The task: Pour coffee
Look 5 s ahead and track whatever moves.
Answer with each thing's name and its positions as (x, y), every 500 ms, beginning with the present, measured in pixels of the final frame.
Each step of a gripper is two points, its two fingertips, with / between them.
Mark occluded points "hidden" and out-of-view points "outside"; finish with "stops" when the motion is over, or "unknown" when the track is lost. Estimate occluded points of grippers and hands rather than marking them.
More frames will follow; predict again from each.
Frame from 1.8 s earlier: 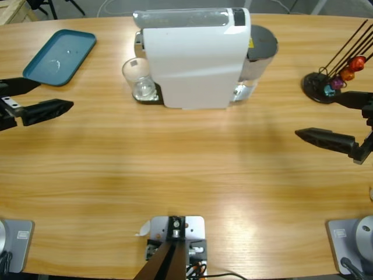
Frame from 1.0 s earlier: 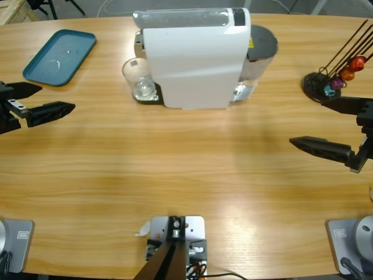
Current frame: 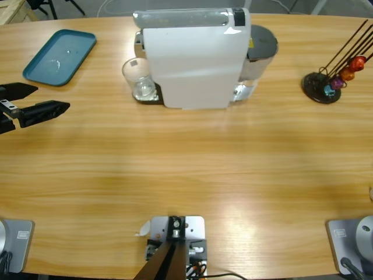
robot's right gripper: outside (250, 1)/(250, 1) outside outside (250, 1)/(250, 1) outside outside (332, 6)/outside (315, 81)/(346, 47) (335, 121)/(366, 83) (320, 123)/(350, 88)

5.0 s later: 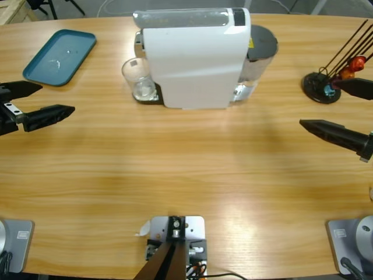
robot's left gripper: (23, 85)/(53, 109) (3, 78)/(33, 108) (4, 77)/(33, 107) (5, 77)/(34, 108) (13, 77)/(42, 105) (17, 79)/(46, 107) (18, 79)/(47, 108) (25, 77)/(53, 103) (63, 58)/(92, 80) (90, 61)/(117, 82) (108, 62)/(130, 80)
robot's right gripper: (320, 123)/(350, 88) (320, 123)/(350, 88) (320, 122)/(350, 89) (318, 126)/(348, 93) (318, 126)/(348, 93) (318, 126)/(348, 93) (318, 126)/(348, 93) (318, 126)/(347, 92) (312, 125)/(341, 93) stops

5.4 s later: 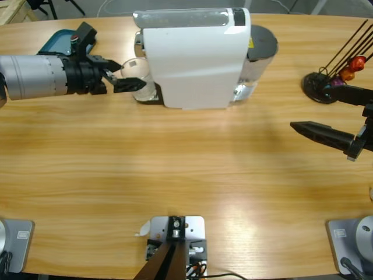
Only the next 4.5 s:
clear glass cup: (139, 79) (139, 79) (139, 78) (139, 78) (89, 60) (48, 49) (42, 53) (47, 58) stops
robot's left gripper: (114, 65)/(135, 82) (121, 68)/(142, 84) (124, 65)/(143, 80) (127, 66)/(141, 76) (88, 60)/(103, 67) (13, 40)/(30, 37) (22, 48)/(39, 45) (27, 55)/(50, 50) outside/(16, 20) (80, 57)/(101, 71)

